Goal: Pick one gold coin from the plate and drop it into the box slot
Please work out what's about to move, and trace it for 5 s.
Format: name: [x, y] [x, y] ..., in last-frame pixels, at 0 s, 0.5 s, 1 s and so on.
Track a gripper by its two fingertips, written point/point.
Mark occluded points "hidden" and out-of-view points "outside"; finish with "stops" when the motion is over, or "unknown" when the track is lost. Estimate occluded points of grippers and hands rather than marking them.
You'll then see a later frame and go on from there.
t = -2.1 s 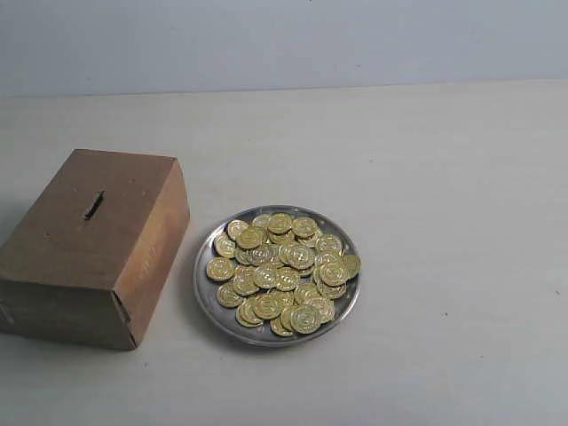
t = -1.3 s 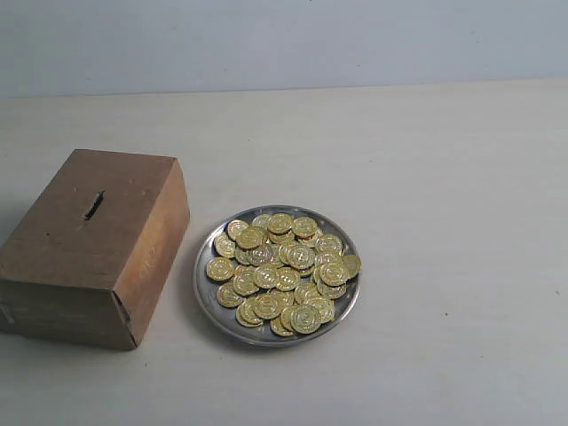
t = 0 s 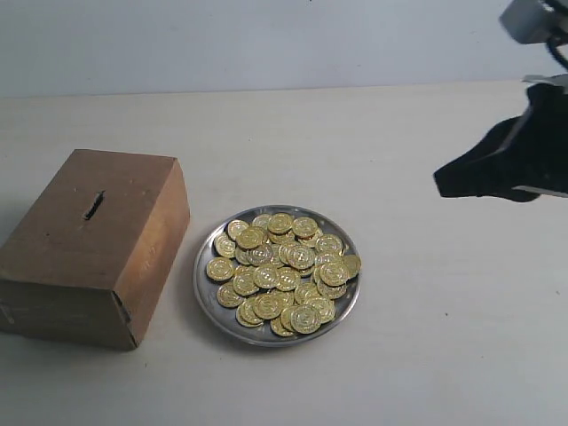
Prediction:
right gripper: [441, 193]/[435, 176] [372, 212]/[378, 192] [302, 230]/[321, 209] [233, 248]/[264, 225] [233, 250]/[263, 232] [233, 249]/[262, 233] [237, 250]/[264, 233] [238, 249]/[264, 232] [239, 249]/[264, 231] stops

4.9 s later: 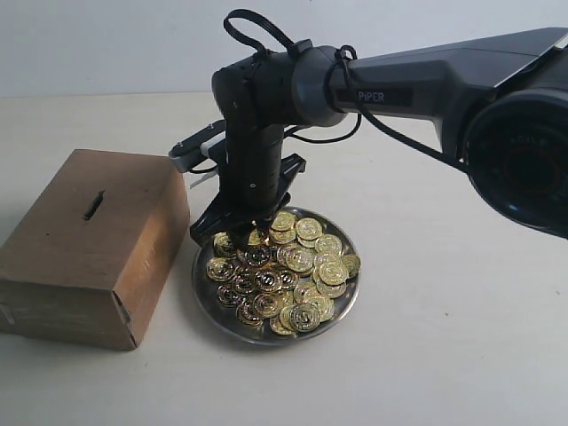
left gripper: outside outside outside outside [171, 236]/[172, 248] [188, 218]/[188, 280] [217, 246]/[207, 314] [246, 244]/[230, 312] [242, 265]/[235, 293] [166, 243]/[163, 257] [74, 209]/[72, 218]
right gripper: [241, 248]/[264, 231] [246, 245]/[266, 226] [244, 246]/[262, 230] [237, 250]/[255, 240] [230, 254]/[248, 250] [230, 290]/[248, 288] [227, 296]/[246, 294] [214, 312]/[233, 311] [213, 316]/[232, 317] [282, 246]/[292, 238] [367, 159]/[366, 138]

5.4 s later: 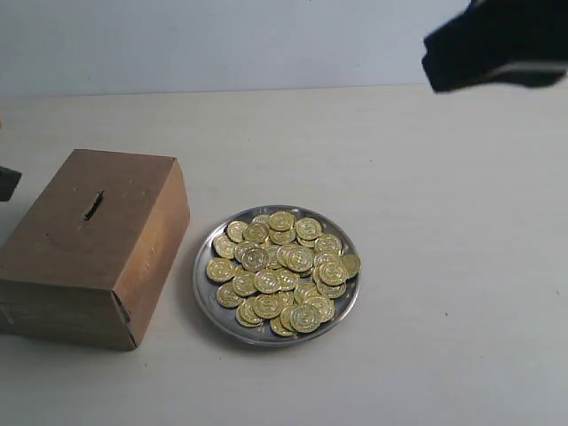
gold coin: hidden [65, 181] [84, 195] [91, 200] [92, 200] [92, 200] hidden hidden hidden hidden hidden
left gripper: [0, 182]/[0, 187] [68, 181]/[61, 192] [88, 196]/[80, 209] [94, 200]/[87, 214] [95, 199]/[88, 212] [96, 197]/[89, 210] [98, 197]/[89, 212] [90, 181]/[79, 196] [40, 99]/[30, 109] outside [25, 257]/[31, 273]
right gripper: [435, 89]/[425, 59] [471, 200]/[459, 171] [472, 199]/[461, 169] [472, 199]/[461, 169] [472, 199]/[461, 169] [472, 199]/[461, 169] [472, 199]/[461, 169] [482, 171]/[472, 141] [533, 32]/[529, 5] outside [547, 237]/[552, 228]

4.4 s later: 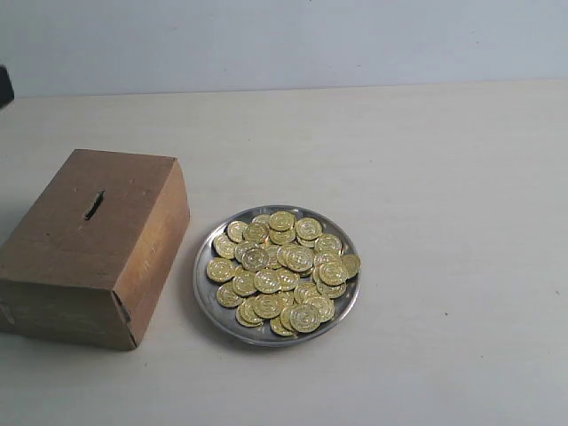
left gripper: outside [25, 257]/[31, 273] [22, 256]/[29, 273] [30, 273]/[35, 290] outside outside outside outside outside outside outside
right gripper: outside [547, 237]/[552, 228] [518, 277]/[533, 252] [502, 307]/[518, 277] outside outside outside outside outside outside outside

